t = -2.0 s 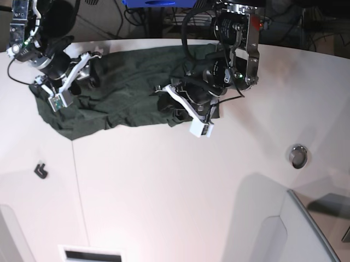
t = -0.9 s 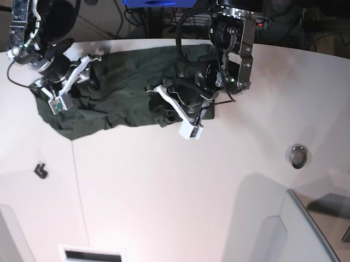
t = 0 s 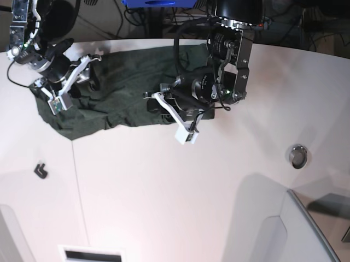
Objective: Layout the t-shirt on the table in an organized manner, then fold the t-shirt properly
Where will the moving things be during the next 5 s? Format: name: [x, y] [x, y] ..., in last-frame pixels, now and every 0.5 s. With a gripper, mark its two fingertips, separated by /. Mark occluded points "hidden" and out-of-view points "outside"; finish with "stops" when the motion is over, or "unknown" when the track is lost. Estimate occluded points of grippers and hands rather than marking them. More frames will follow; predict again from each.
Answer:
robot's left gripper: [154, 107]/[149, 107] [135, 114]/[125, 112] [220, 126]/[220, 126] [321, 91]/[321, 91] [321, 84]/[321, 84] [319, 80]/[319, 80] [319, 80]/[319, 80] [319, 78]/[319, 78] [314, 77]/[314, 78] [315, 79]/[315, 79] [305, 82]/[305, 82]
robot's right gripper: [102, 92]/[86, 98] [102, 92]/[86, 97] [103, 97]/[86, 104] [185, 72]/[172, 95] [191, 87]/[181, 102] [182, 90]/[181, 92] [157, 86]/[157, 86] [136, 78]/[135, 79] [135, 64]/[135, 65] [114, 76]/[98, 86] [32, 117]/[15, 106]

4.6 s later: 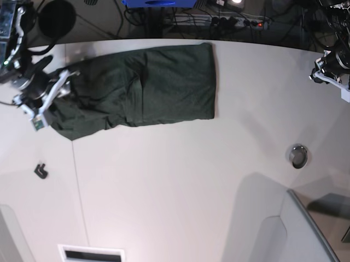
dark green t-shirt: [125, 89] [125, 89] [125, 89] [128, 89] [130, 89] [130, 90] [130, 90] [135, 88] [128, 85] [122, 89] [131, 92]
robot's left gripper: [314, 78]/[314, 78] [300, 78]/[300, 78] [253, 79]/[253, 79] [231, 81]/[231, 81] [204, 82]/[204, 82] [203, 89]/[203, 89] [203, 88]/[203, 88] [202, 86]/[202, 86] [194, 83]/[194, 83] [174, 86]/[174, 86] [172, 87]/[172, 87]
robot's right gripper: [83, 102]/[65, 110] [39, 117]/[24, 104] [54, 115]/[38, 104] [74, 111]/[57, 103] [82, 108]/[67, 100] [88, 95]/[69, 95] [84, 90]/[73, 90] [86, 88]/[85, 88] [81, 93]/[79, 94] [83, 108]/[81, 108] [109, 116]/[107, 116]

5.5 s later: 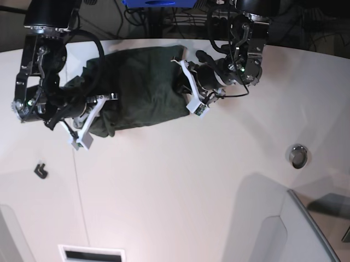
dark green t-shirt: [133, 90] [136, 89] [138, 88] [139, 87] [140, 87] [144, 87] [146, 86] stops
robot's left gripper: [172, 87]/[172, 87] [176, 91]/[176, 91] [177, 90]/[177, 90] [211, 88]/[211, 88] [248, 78]/[248, 78] [244, 82]/[244, 82] [244, 79]/[244, 79] [245, 80]/[245, 80] [283, 77]/[282, 77] [302, 74]/[301, 74] [304, 75]/[304, 75]
robot's right gripper: [113, 107]/[110, 107] [124, 101]/[121, 101] [139, 90]/[137, 90] [139, 91]/[137, 92] [139, 92]/[137, 92] [150, 96]/[141, 96] [168, 90]/[150, 93] [199, 90]/[181, 98] [191, 125]/[173, 135] [160, 71]/[159, 71] [192, 52]/[170, 63]

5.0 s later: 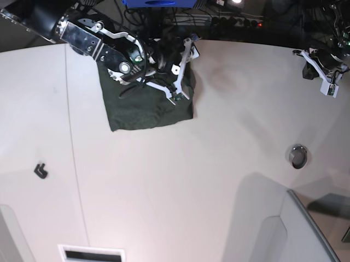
dark green t-shirt: [148, 87] [148, 87] [148, 87] [148, 87] [148, 87] [148, 87] [148, 87] [148, 87] [146, 87] [149, 92] [165, 100]
robot's left gripper: [304, 75]/[304, 75] [303, 75]/[303, 75] [303, 75]/[303, 75] [303, 75]/[303, 75] [300, 75]/[300, 75] [278, 78]/[278, 78] [255, 100]/[234, 92] [201, 99]/[182, 92] [177, 88]/[156, 80] [165, 92]/[162, 91] [177, 106]/[175, 103]
robot's right gripper: [192, 52]/[170, 63] [176, 67]/[176, 67] [197, 71]/[195, 72] [187, 62]/[167, 69] [179, 67]/[177, 68] [201, 63]/[187, 69] [146, 116]/[119, 116] [107, 121]/[82, 118] [109, 118]/[83, 116] [69, 122]/[47, 112] [58, 117]/[37, 106]

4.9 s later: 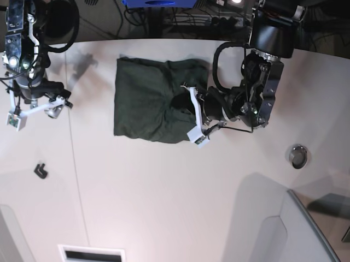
dark green t-shirt: [161, 100] [182, 102] [165, 111] [149, 108] [149, 115] stops
robot's left gripper: [176, 104]/[173, 102] [196, 119]/[196, 115] [170, 131]/[170, 127] [149, 128]/[150, 123] [149, 137]/[150, 132] [145, 163]/[151, 136] [144, 222]/[141, 194] [241, 118]/[241, 118] [261, 51]/[261, 51] outside outside
robot's right gripper: [58, 118]/[37, 107] [58, 116]/[37, 105] [58, 111]/[38, 101] [58, 111]/[38, 100] [58, 111]/[38, 100] [58, 112]/[38, 101] [57, 112]/[36, 101] [32, 126]/[31, 126] [4, 74]/[3, 74] outside outside

